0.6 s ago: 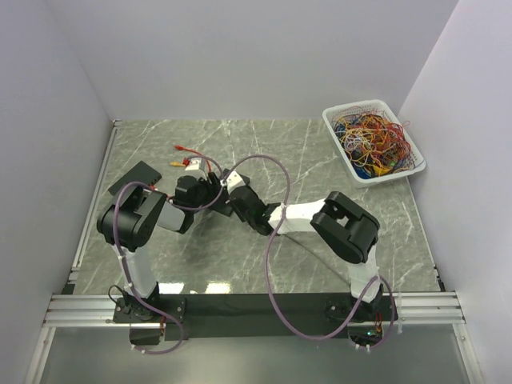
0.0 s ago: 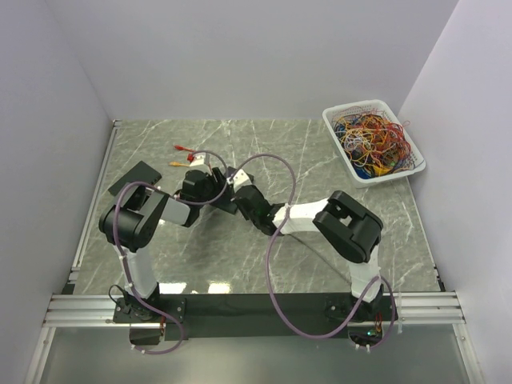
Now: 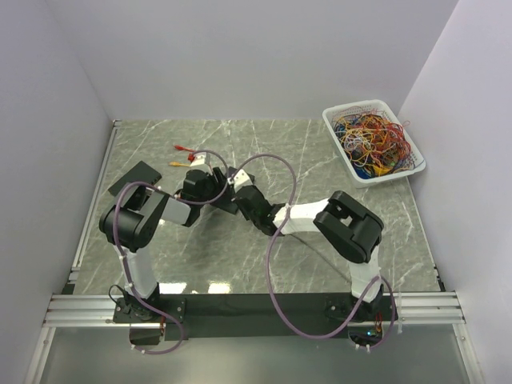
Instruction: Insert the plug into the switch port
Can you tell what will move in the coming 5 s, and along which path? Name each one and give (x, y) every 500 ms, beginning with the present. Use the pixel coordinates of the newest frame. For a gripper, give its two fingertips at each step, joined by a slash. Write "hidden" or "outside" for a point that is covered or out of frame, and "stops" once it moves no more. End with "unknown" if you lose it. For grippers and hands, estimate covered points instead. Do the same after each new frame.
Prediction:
black network switch: (234, 190) (242, 195) (250, 199) stops
grey cable with plug: (303, 242) (313, 240) (323, 238) stops
robot's left gripper: (221, 185)/(233, 184) (238, 196)/(248, 195) (231, 198)/(243, 196) (210, 182)/(224, 180) (154, 203)/(169, 192) (132, 217)/(149, 203) (129, 208)/(146, 195) (136, 196)/(153, 186) (140, 182)/(155, 175) (139, 188)/(164, 179) (137, 188)/(162, 179)
robot's right gripper: (245, 204)/(247, 202) (238, 186)/(243, 183) (251, 180)/(257, 179) (259, 183)/(264, 181) (255, 187)/(260, 186) (253, 189)/(258, 187) (252, 192)/(257, 190) (249, 194)/(254, 192) (245, 198)/(250, 196) stops

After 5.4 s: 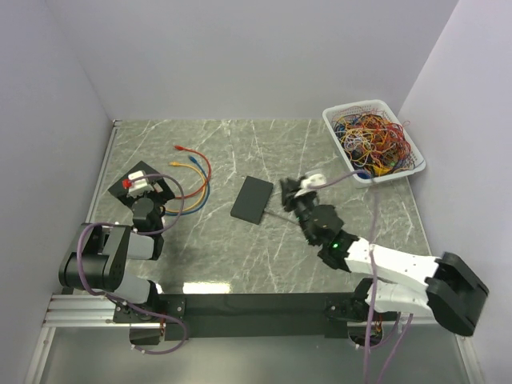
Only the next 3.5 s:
robot's right gripper: (282, 178)/(287, 177) (360, 171)/(364, 173) (360, 186)/(362, 187) (352, 181)/(354, 181) (343, 184)/(356, 186) (337, 183)/(361, 185) stops

